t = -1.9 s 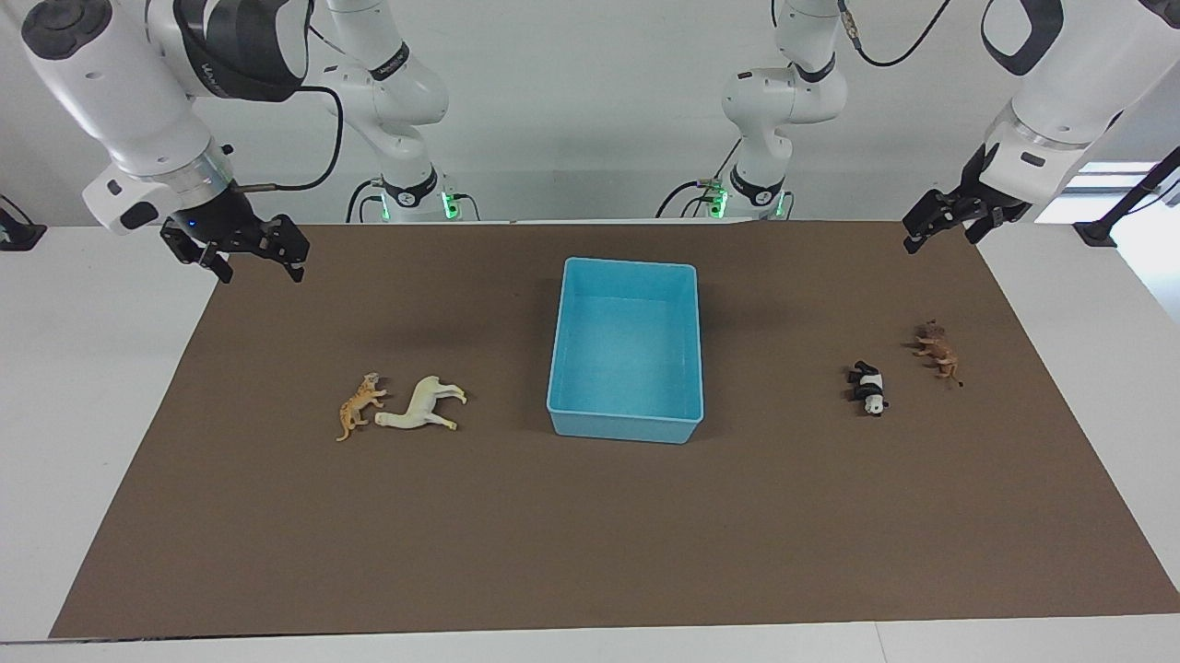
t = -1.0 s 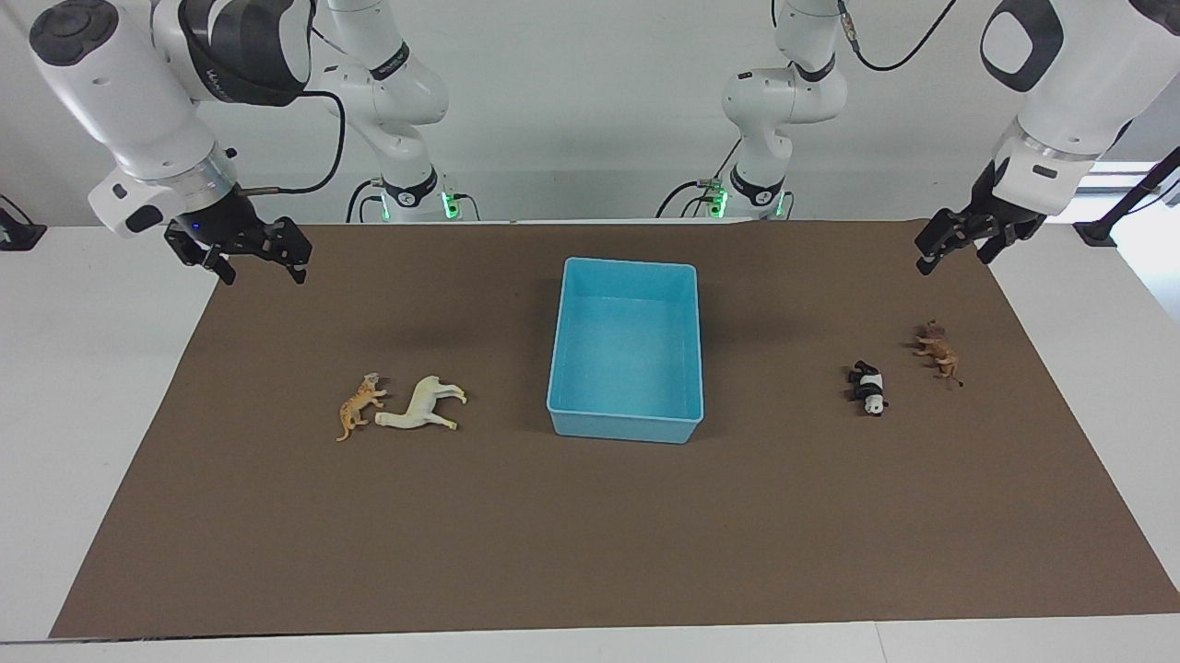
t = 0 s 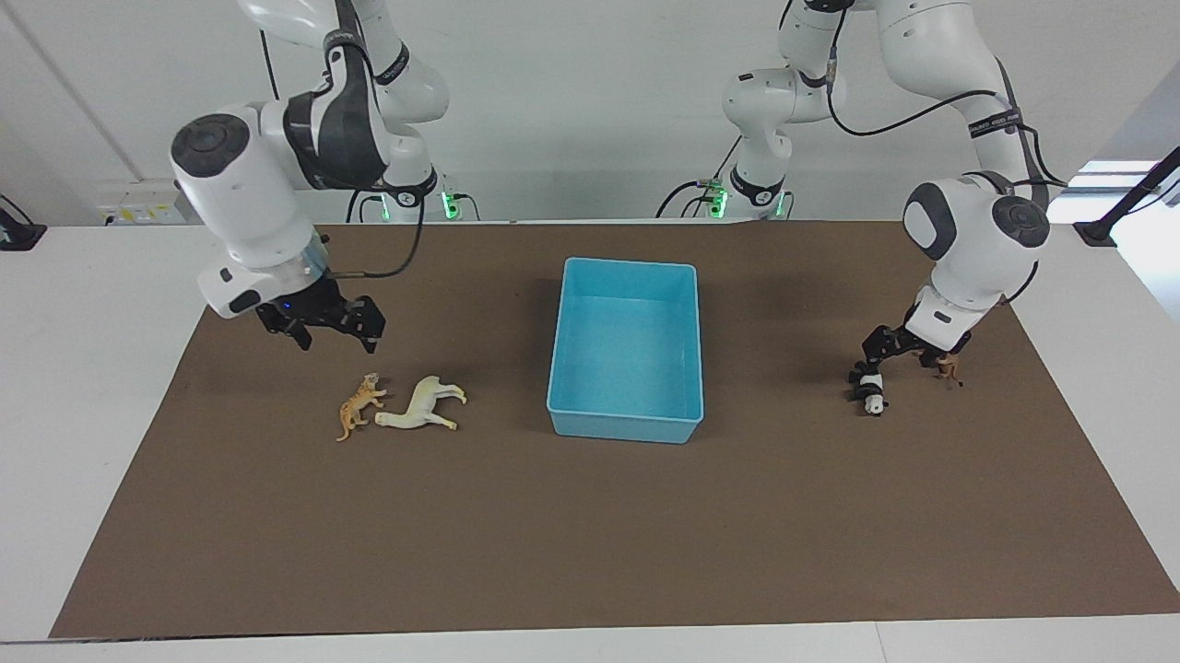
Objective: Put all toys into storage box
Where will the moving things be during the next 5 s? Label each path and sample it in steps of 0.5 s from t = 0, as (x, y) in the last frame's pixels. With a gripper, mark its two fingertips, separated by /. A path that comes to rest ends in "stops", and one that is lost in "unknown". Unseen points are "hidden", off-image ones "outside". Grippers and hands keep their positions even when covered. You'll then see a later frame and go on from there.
toy panda: (868, 389) (868, 389) (868, 389) (865, 389) (800, 359) (727, 326) (645, 328) (616, 320) stops
cream toy llama: (422, 405) (422, 405) (422, 405) (422, 405) (422, 405) (422, 405) (421, 405) (419, 405) (482, 368) (577, 328) (603, 327)
robot's left gripper: (873, 364)/(922, 361) (862, 377)/(910, 375) (850, 380)/(896, 379) (848, 377)/(873, 376) (812, 339)/(838, 332) (665, 310)/(690, 300) (635, 309)/(679, 291) (759, 309)/(804, 291) (910, 314)/(962, 309) (928, 338)/(979, 335) (943, 343)/(992, 338)
robot's right gripper: (350, 378)/(408, 381) (393, 399)/(447, 407) (396, 399)/(447, 409) (398, 391)/(446, 405) (400, 390)/(447, 404) (400, 391)/(446, 405) (408, 396)/(436, 404) (414, 398)/(433, 404) (457, 358)/(479, 367) (582, 312)/(603, 321) (588, 302)/(626, 316)

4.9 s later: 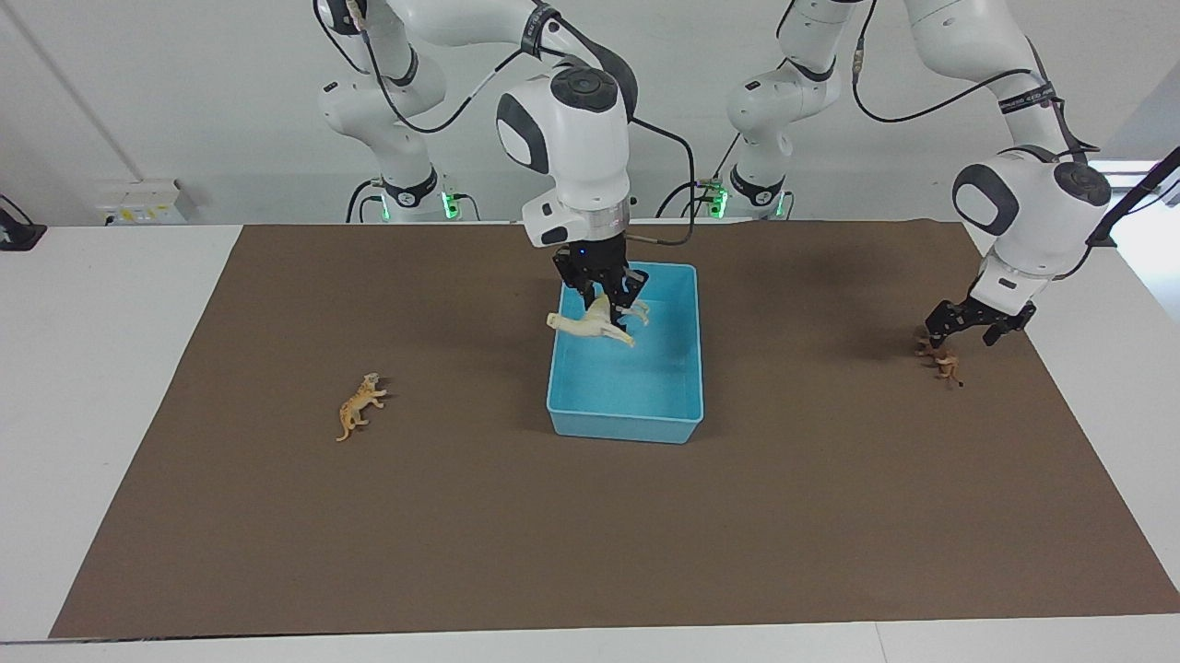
cream toy llama: (599, 320) (634, 378) stops
brown toy lion: (938, 352) (940, 352) (940, 352) (914, 349) (754, 344) (685, 341) (680, 357) (675, 373) (671, 385) stops
orange toy tiger: (360, 403) (360, 403) (360, 403) (360, 403) (360, 403) (359, 403) (359, 403) (358, 403) (386, 394) (489, 360) (587, 329)
robot's left gripper: (943, 343)/(992, 338) (929, 346)/(974, 339) (924, 351)/(956, 343) (916, 354)/(940, 344) (730, 357)/(753, 339) (651, 355)/(674, 338) (650, 352)/(684, 327) (823, 265)/(867, 246) (893, 224)/(951, 219) (903, 250)/(962, 244) (896, 244)/(954, 238)
robot's right gripper: (588, 304)/(623, 317) (546, 315)/(599, 332) (371, 392)/(426, 404) (328, 380)/(374, 401) (316, 375)/(355, 400) (328, 379)/(365, 405) (336, 380)/(371, 404) (339, 390)/(368, 410) (350, 400)/(362, 408) (373, 381)/(387, 391) (581, 321)/(596, 330)

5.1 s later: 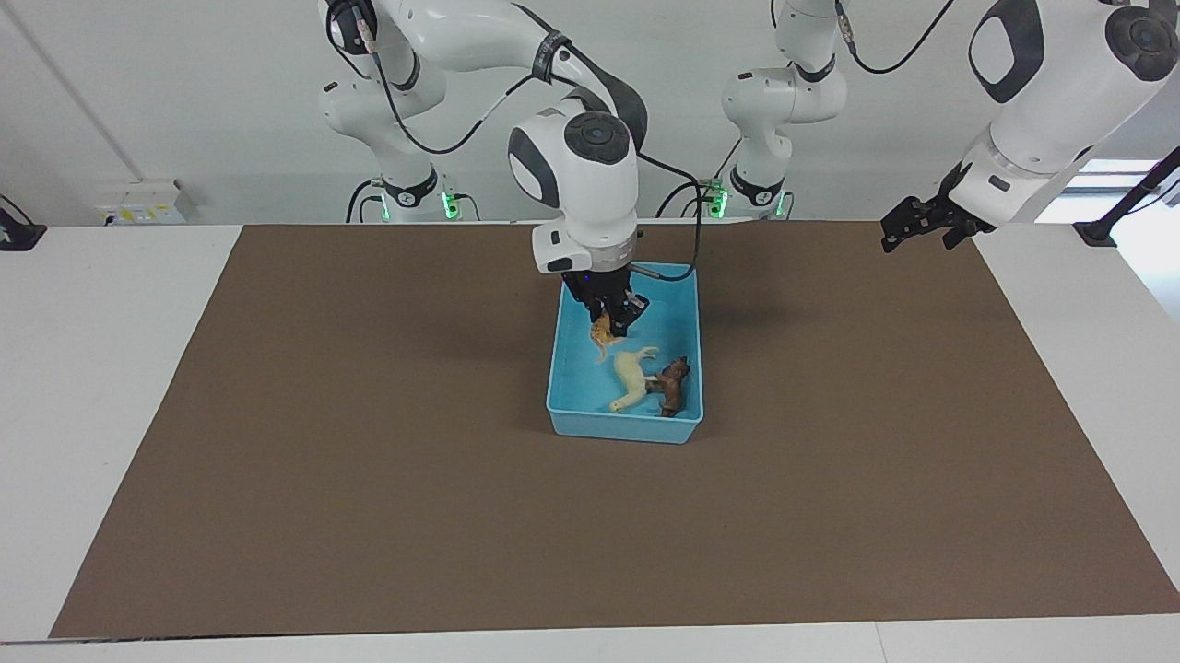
orange toy tiger: (605, 328) (597, 369) (586, 381) stops
robot's left gripper: (892, 245)/(949, 241) (887, 252)/(947, 253) (881, 259)/(943, 260) stops
robot's right gripper: (596, 321)/(612, 330) (578, 311)/(624, 336) (412, 343)/(472, 357) (224, 290)/(290, 300) (196, 267)/(263, 275) (227, 266)/(289, 274) (203, 265)/(265, 275) (209, 267)/(271, 275) (195, 269)/(257, 279) stops

